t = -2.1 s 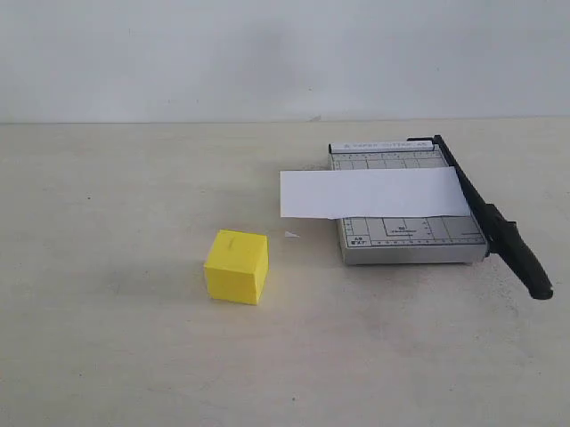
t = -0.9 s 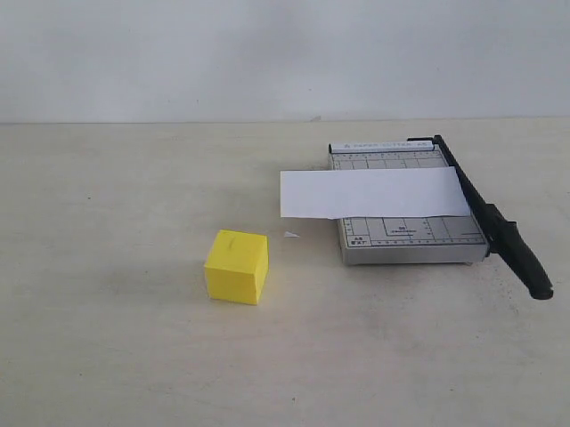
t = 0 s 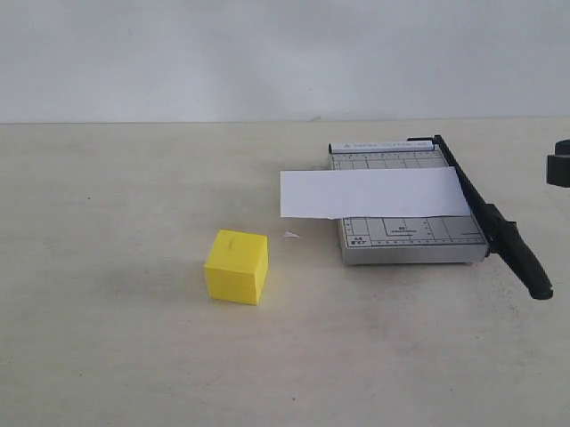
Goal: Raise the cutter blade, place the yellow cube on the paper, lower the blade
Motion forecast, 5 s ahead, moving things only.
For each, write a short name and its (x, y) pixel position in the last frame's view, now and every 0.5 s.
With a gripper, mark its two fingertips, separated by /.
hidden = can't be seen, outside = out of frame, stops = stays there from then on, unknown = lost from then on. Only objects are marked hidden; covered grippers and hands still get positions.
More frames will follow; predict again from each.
black cutter blade arm: (500, 228) (500, 228) (500, 228) (500, 228) (502, 217) (506, 189) (511, 162) (513, 149) stops
robot's right gripper: outside outside (535, 220)/outside (536, 259)/(566, 261) (539, 256)/(559, 256) (568, 169)/outside (568, 130)/outside (558, 132)/outside outside outside outside

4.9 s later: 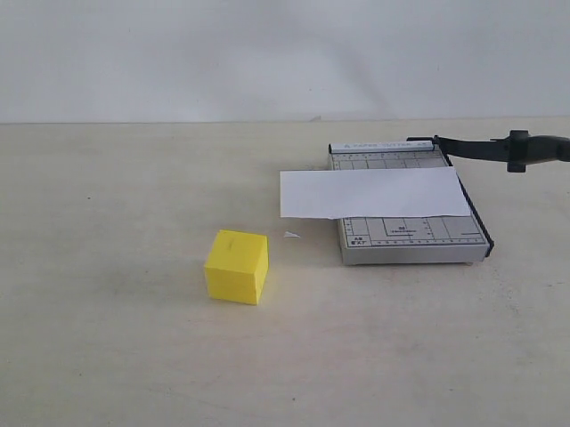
white paper strip: (373, 193) (373, 193) (373, 193) (373, 193) (373, 193) (381, 193) (395, 193) (400, 191) (404, 189) stops
robot's left gripper: outside outside outside (95, 85)/(99, 84) (306, 149)/(310, 149) (363, 202)/(366, 202) (402, 207)/(405, 208) (411, 201)/(414, 202) (400, 209)/(402, 210) (402, 207)/(405, 209) (399, 91)/(402, 91)

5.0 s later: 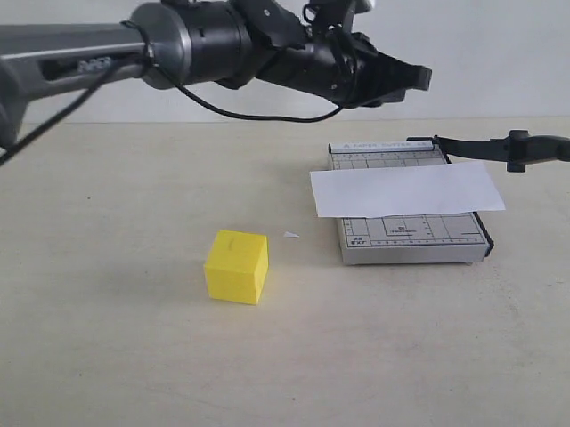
yellow cube: (236, 266) (236, 266) (236, 266) (236, 266) (236, 266) (245, 269) (255, 273) (257, 271) (255, 262) (291, 205) (386, 159)
robot's left gripper: (399, 91)/(402, 91) (201, 81)/(205, 80) (192, 170)/(226, 172) (180, 224)/(261, 228) (205, 242)/(281, 249) (233, 254)/(283, 265) (236, 256)/(285, 267) (241, 267)/(291, 282) (234, 249)/(281, 268) (232, 176)/(282, 192) (376, 114)/(423, 128)

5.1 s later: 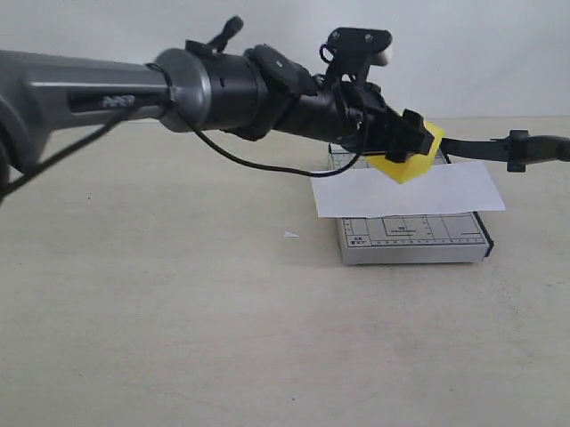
yellow cube: (405, 149) (407, 175) (412, 179) stops
white paper strip: (405, 190) (412, 186) (418, 190) stops
robot's left gripper: (386, 127)/(431, 142) (389, 160)/(430, 177) (395, 167)/(436, 185) (395, 167)/(436, 185) (394, 98)/(420, 110) (142, 58)/(145, 58) outside stops

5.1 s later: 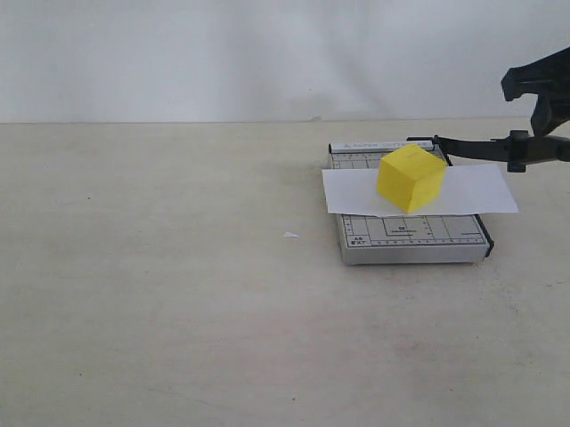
black cutter blade arm: (513, 149) (513, 149) (513, 149) (513, 151) (511, 161) (500, 220) (499, 225) (496, 233) stops
robot's right gripper: (568, 106)/outside outside (562, 123)/outside (559, 124)/outside (550, 147)/outside (527, 238)/(549, 239) (524, 239)/(545, 241) (516, 258)/(536, 260) (504, 288)/(540, 292) outside outside

